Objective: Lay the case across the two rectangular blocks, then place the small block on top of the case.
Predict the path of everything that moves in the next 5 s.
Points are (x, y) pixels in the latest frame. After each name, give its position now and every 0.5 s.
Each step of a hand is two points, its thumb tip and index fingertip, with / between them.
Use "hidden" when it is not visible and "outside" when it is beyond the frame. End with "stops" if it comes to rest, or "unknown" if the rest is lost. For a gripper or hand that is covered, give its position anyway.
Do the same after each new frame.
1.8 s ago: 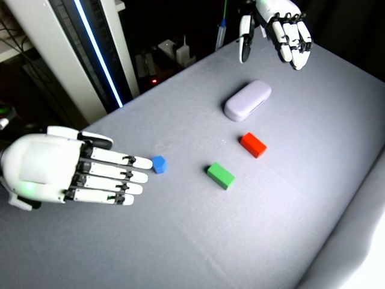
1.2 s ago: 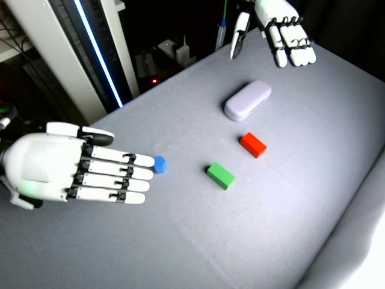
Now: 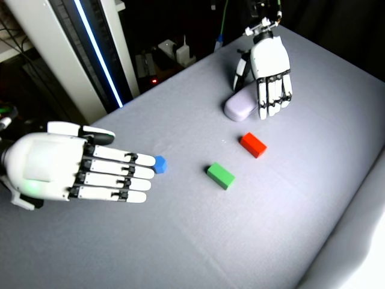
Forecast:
lavender glasses case: (248, 101) (243, 97) (254, 104) (247, 129) (240, 142) (237, 149) (238, 151) (238, 153) stops
left robot hand: (114, 137)/(155, 161) (114, 137)/(155, 161) (115, 138)/(155, 161) (116, 139)/(157, 162) (118, 140)/(158, 161) (119, 141)/(160, 161) (119, 141)/(160, 161) (119, 141)/(160, 161) (119, 141)/(160, 161) (120, 142)/(165, 154) (127, 145)/(179, 143)
right robot hand: (236, 91)/(263, 118) (235, 89)/(256, 111) (247, 95)/(272, 119) (241, 118)/(265, 145) (235, 130)/(257, 159) (232, 136)/(253, 165) (232, 137)/(254, 168) (232, 137)/(255, 171) (231, 130)/(258, 165) (231, 103)/(263, 129) (232, 71)/(268, 79)

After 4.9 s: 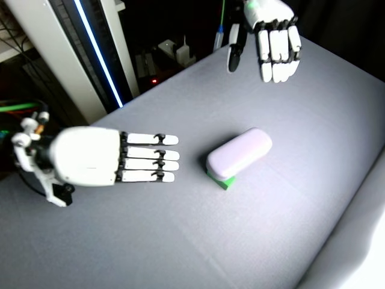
left robot hand: (123, 143)/(177, 140) (140, 154)/(185, 154) (146, 159)/(180, 159) (150, 161)/(171, 161) (151, 162)/(167, 162) (154, 160)/(169, 160) (176, 153)/(192, 153) (205, 145)/(220, 144) (225, 145)/(240, 142) (230, 150)/(245, 147) (230, 151)/(244, 148)
right robot hand: (231, 72)/(266, 81) (238, 67)/(276, 71) (240, 66)/(278, 69) (240, 67)/(278, 69) (239, 68)/(277, 71) (238, 69)/(275, 73) (236, 70)/(273, 75) (234, 71)/(271, 78) (232, 72)/(270, 81) stops

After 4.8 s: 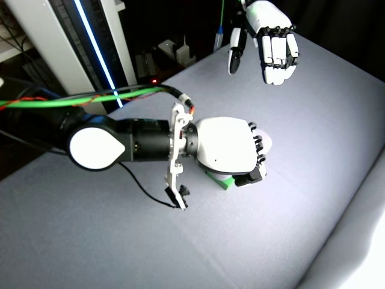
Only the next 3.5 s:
left robot hand: (230, 151)/(244, 148) (230, 151)/(244, 148) (229, 151)/(244, 149) (229, 151)/(244, 149) (228, 150)/(247, 148) (227, 149)/(250, 146) (212, 124)/(274, 101) (161, 123)/(218, 100)
right robot hand: (232, 73)/(269, 83) (231, 74)/(268, 84) (230, 74)/(267, 84) (229, 74)/(266, 85) (229, 74)/(266, 85) (229, 74)/(266, 85) (234, 69)/(275, 75) (245, 58)/(299, 51)

